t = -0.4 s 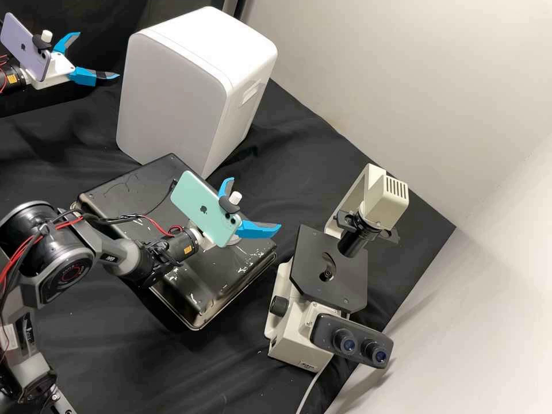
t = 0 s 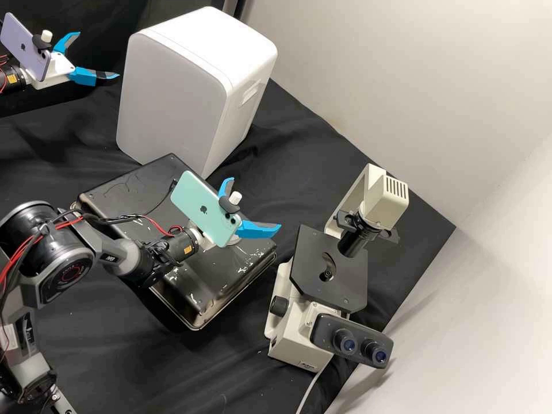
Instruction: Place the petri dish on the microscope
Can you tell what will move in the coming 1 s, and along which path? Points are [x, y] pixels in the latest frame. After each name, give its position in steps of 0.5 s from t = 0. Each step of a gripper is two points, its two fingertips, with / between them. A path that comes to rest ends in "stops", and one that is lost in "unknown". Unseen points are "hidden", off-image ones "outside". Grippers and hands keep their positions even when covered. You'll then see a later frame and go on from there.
left gripper: [80, 33]/[119, 75] [91, 52]/[124, 100] [95, 81]/[115, 136]

